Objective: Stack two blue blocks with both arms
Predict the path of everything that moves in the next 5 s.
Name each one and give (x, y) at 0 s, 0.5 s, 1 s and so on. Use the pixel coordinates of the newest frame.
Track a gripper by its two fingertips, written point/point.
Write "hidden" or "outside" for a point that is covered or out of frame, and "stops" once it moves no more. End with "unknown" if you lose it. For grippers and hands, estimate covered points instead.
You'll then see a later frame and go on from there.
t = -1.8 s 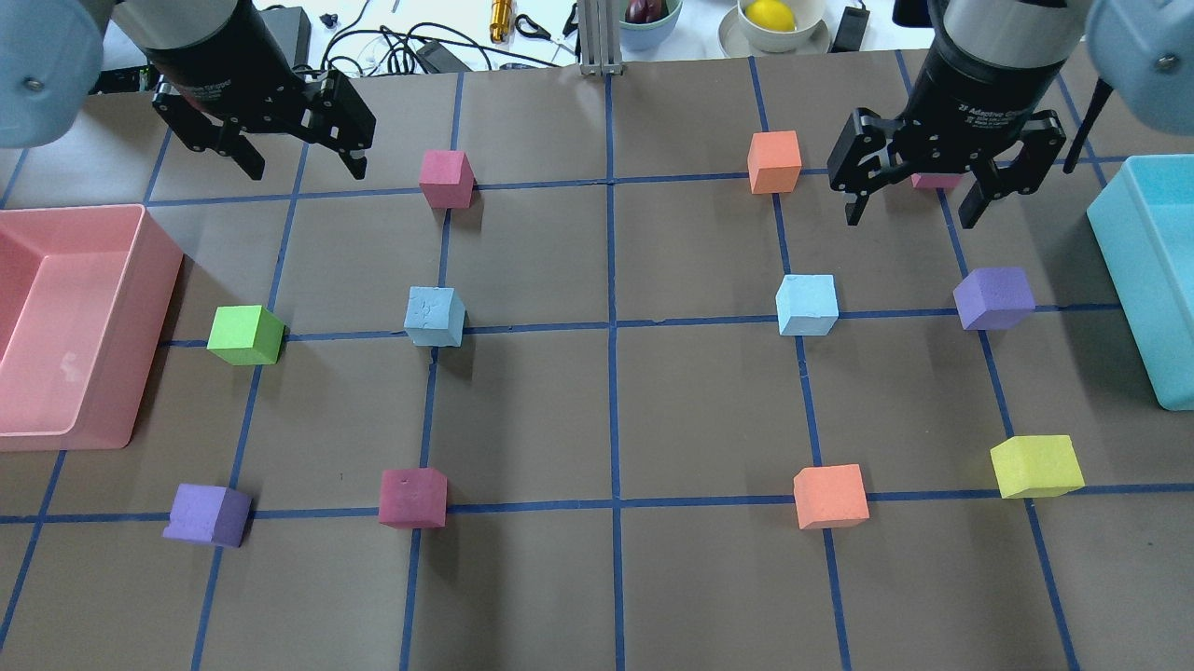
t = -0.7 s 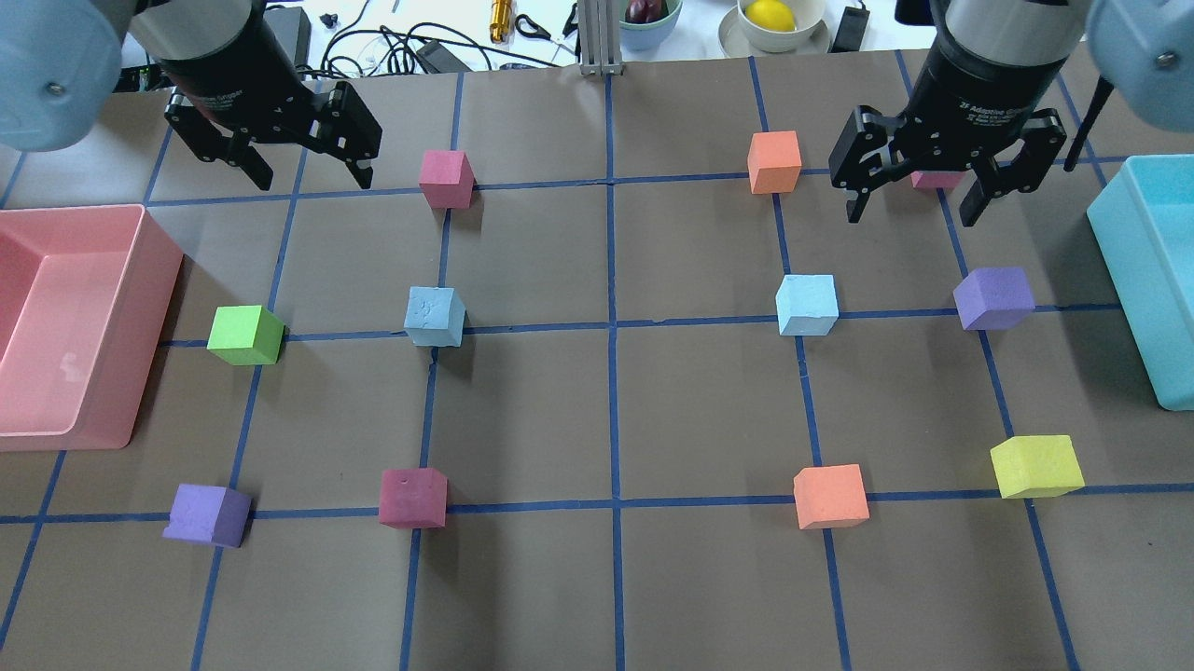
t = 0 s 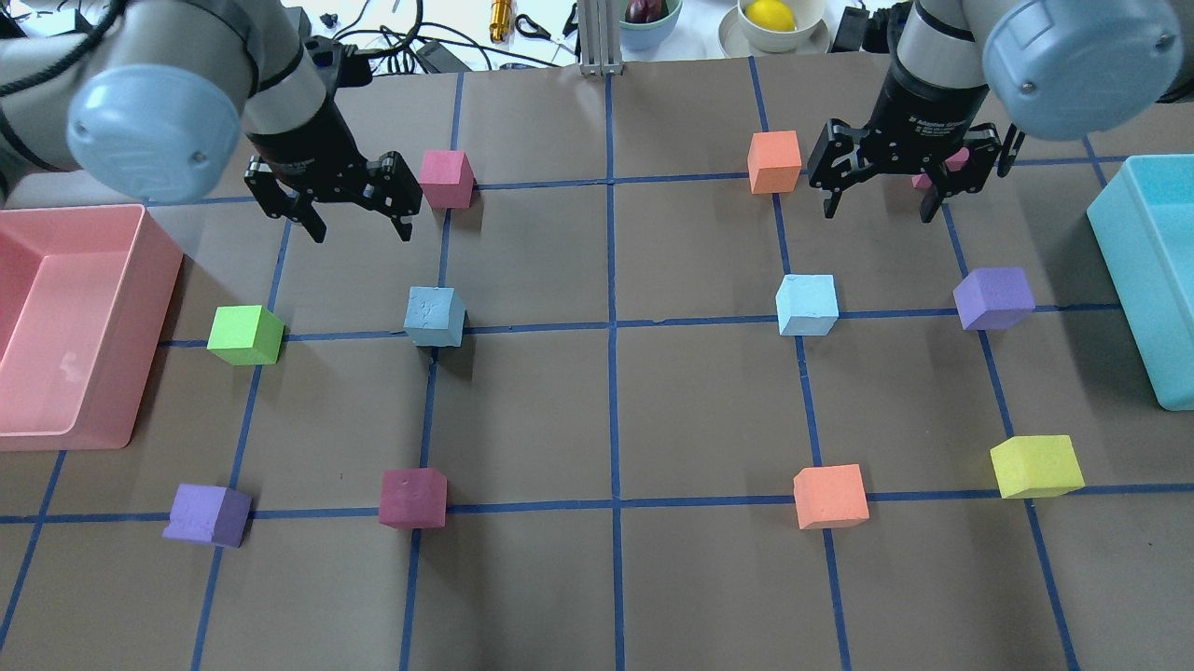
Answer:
light blue block: (435, 317) (435, 317) (435, 317) (435, 317) (435, 316) (433, 309) (431, 302) (429, 294) (426, 279) (422, 265) (421, 253)
light blue block: (806, 304) (806, 304) (806, 304) (806, 304) (801, 302) (747, 283) (694, 263) (642, 244) (631, 256) (620, 269) (612, 278)
robot's left gripper: (329, 240)/(407, 238) (376, 302)/(443, 301) (395, 322)/(458, 321) (402, 327)/(462, 326) (416, 327)/(456, 327) (418, 322)/(452, 322) (415, 309)/(449, 308) (411, 303)/(445, 303) (404, 281)/(439, 281) (403, 272)/(438, 271) (403, 261)/(439, 261)
robot's right gripper: (830, 213)/(918, 217) (800, 257)/(874, 262) (787, 282)/(856, 288) (774, 290)/(841, 297) (773, 300)/(834, 306) (789, 291)/(830, 294) (723, 233)/(765, 237) (626, 243)/(666, 248) (596, 266)/(635, 272) (592, 277)/(631, 282) (597, 277)/(638, 281)

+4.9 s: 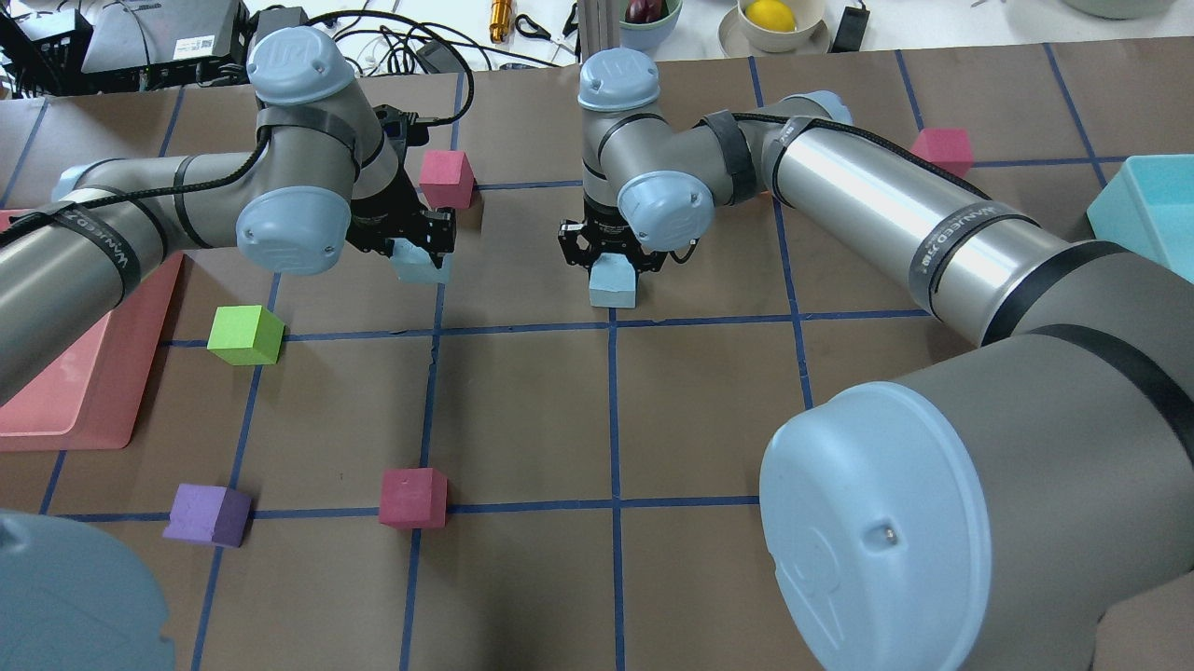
light blue block: (420, 254) (425, 252) (434, 249) (510, 240) (591, 247) (615, 246) stops
robot's left gripper: (403, 263)/(439, 263) (402, 258)/(438, 258) (416, 258)/(452, 258) (498, 248)/(534, 244) (572, 255)/(609, 251) (599, 255)/(636, 251) (601, 259)/(637, 255) (597, 261)/(634, 258) (585, 262)/(651, 253) (527, 214)/(600, 210) (335, 181)/(419, 184)
robot's right gripper: (597, 278)/(635, 282) (587, 270)/(648, 276) (628, 211)/(695, 217) (721, 180)/(797, 184) (790, 190)/(877, 191) (825, 209)/(919, 206) (812, 198)/(907, 201) (809, 201)/(905, 205) (817, 210)/(915, 212) stops

